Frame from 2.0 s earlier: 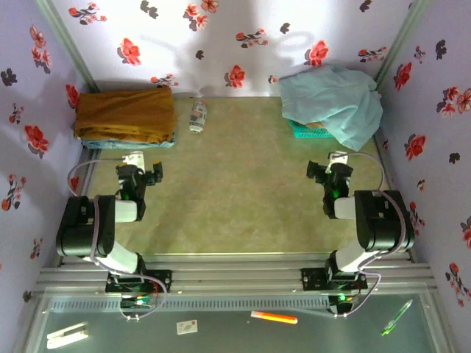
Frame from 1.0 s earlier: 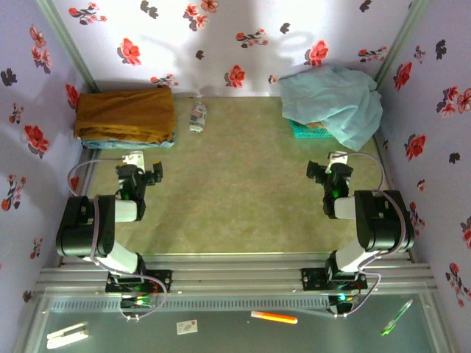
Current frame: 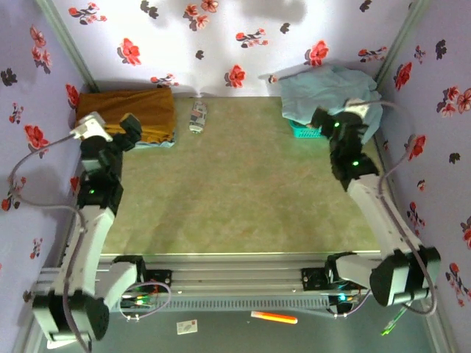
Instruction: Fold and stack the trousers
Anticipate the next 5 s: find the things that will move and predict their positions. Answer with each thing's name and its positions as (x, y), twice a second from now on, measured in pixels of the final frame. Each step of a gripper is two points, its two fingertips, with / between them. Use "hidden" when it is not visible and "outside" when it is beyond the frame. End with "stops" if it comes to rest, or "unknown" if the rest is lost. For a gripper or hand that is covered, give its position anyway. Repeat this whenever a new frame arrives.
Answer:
light blue trousers: (333, 103) (333, 103) (333, 103) (330, 100) (304, 109) (257, 148) (237, 164) (237, 164) (235, 165) (242, 178) (242, 180)
robot's left gripper: (103, 131)/(128, 117) (131, 177)/(142, 159) (150, 175)/(160, 160) (154, 162)/(164, 149) (161, 152)/(171, 142) (155, 158)/(166, 149) (163, 187)/(183, 175) (160, 198)/(178, 189) (171, 185)/(171, 185) (146, 172)/(146, 172) (151, 169)/(151, 169)
robot's right gripper: (325, 112)/(353, 122) (326, 112)/(348, 128) (327, 112)/(330, 115) (326, 95)/(326, 95) (304, 89)/(305, 89) (232, 138)/(234, 138) (233, 143)/(254, 147) (276, 153)/(294, 160) (287, 152)/(288, 153) (315, 147)/(316, 147) (289, 118)/(290, 119)

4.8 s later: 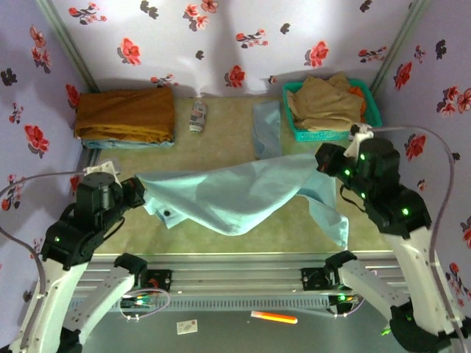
light blue trousers: (247, 187) (235, 171) (230, 164) (230, 164) (225, 158) (221, 153) (221, 152) (221, 152) (220, 153) (223, 159) (227, 158)
robot's left gripper: (138, 181)/(138, 181) (141, 162)/(145, 158) (147, 173)/(164, 157) (176, 163)/(196, 159) (181, 151)/(181, 151) (151, 115)/(151, 115) (153, 146)/(178, 137) (156, 204)/(182, 198) (159, 198)/(159, 198) (154, 174)/(154, 174) (157, 164)/(168, 159)
robot's right gripper: (319, 147)/(320, 147) (261, 100)/(275, 107) (273, 143)/(296, 151) (281, 173)/(305, 180) (300, 170)/(300, 171) (318, 108)/(318, 108) (294, 106)/(315, 113) (261, 169)/(280, 173) (269, 168)/(270, 168) (279, 151)/(280, 151) (264, 127)/(266, 128)

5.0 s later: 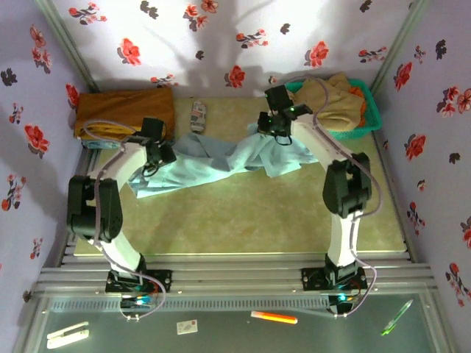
light blue trousers: (227, 158) (227, 157) (227, 157) (227, 157) (227, 157) (226, 155) (224, 158) (221, 162) (220, 180) (220, 191) (222, 193)
robot's left gripper: (156, 164)/(169, 158) (147, 178)/(160, 170) (150, 184)/(156, 180) (146, 179)/(157, 171) (149, 180)/(160, 172) (153, 175)/(153, 175) (134, 155)/(134, 155) (98, 155)/(98, 155) (130, 189)/(132, 186) (138, 169)/(140, 166) (189, 181)/(193, 178)
robot's right gripper: (264, 128)/(266, 128) (268, 125)/(278, 128) (275, 148)/(289, 153) (268, 169)/(283, 176) (264, 162)/(279, 172) (275, 167)/(276, 167) (294, 151)/(295, 151) (345, 138)/(345, 139) (346, 164)/(365, 180) (295, 168)/(313, 179) (281, 195)/(297, 206)

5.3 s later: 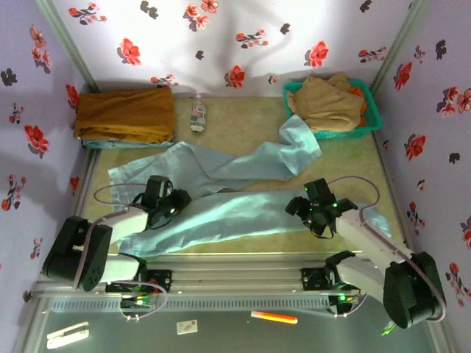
robot's left gripper: (185, 202)/(189, 198) (170, 208)/(174, 203) (151, 198)/(153, 192) (149, 190)/(152, 185) (166, 181)/(170, 176) (177, 177)/(181, 172) (172, 185)/(178, 176) (154, 184)/(159, 175) (150, 185)/(156, 175) (149, 187)/(156, 178) (169, 166)/(178, 158)
robot's right gripper: (292, 210)/(309, 224) (314, 154)/(327, 168) (310, 153)/(319, 161) (316, 171)/(316, 171) (345, 183)/(345, 184) (367, 190)/(367, 191) (343, 164)/(354, 179) (322, 163)/(333, 173) (307, 159)/(318, 167) (314, 165)/(315, 165) (352, 129)/(352, 129)

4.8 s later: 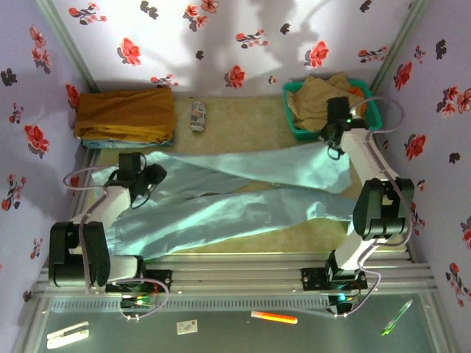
light blue trousers: (224, 196) (225, 194) (226, 191) (227, 191) (228, 192) (228, 191) (227, 190) (227, 189) (226, 188) stops
robot's left gripper: (155, 181)/(162, 173) (179, 168)/(190, 160) (168, 189)/(184, 177) (156, 186)/(167, 170) (152, 180)/(162, 165) (153, 190)/(164, 175) (160, 181)/(172, 167) (155, 170)/(168, 154) (155, 190)/(169, 174) stops
robot's right gripper: (334, 142)/(334, 142) (347, 135)/(347, 135) (333, 118)/(352, 131) (310, 163)/(311, 164) (309, 184)/(309, 184) (313, 172)/(314, 172) (310, 175)/(310, 175) (316, 169)/(329, 180) (317, 224)/(329, 239) (324, 221)/(328, 228) (329, 193)/(329, 193)

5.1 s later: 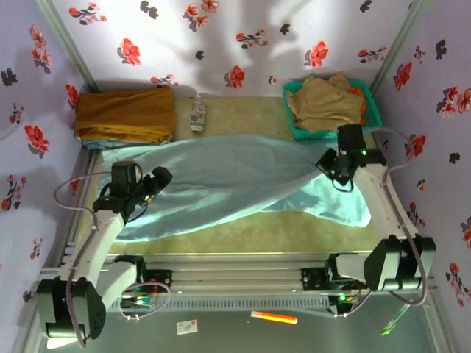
light blue trousers: (225, 185) (218, 179) (219, 176) (217, 181) (229, 193) (229, 193) (227, 193) (226, 194) (228, 194) stops
robot's left gripper: (153, 191)/(168, 175) (154, 191)/(169, 177) (154, 192)/(169, 177) (155, 193)/(170, 179) (161, 196)/(176, 183) (175, 216)/(190, 203) (158, 215)/(169, 198) (156, 219)/(167, 201) (156, 213)/(168, 196) (159, 207)/(171, 191) (161, 192)/(173, 176)
robot's right gripper: (325, 170)/(325, 171) (321, 149)/(321, 149) (302, 107)/(302, 107) (342, 169)/(342, 169) (347, 210)/(358, 225) (316, 183)/(330, 192) (304, 186)/(322, 191) (305, 194)/(315, 196) (319, 193)/(319, 193) (375, 193)/(390, 211) (328, 195)/(329, 196)

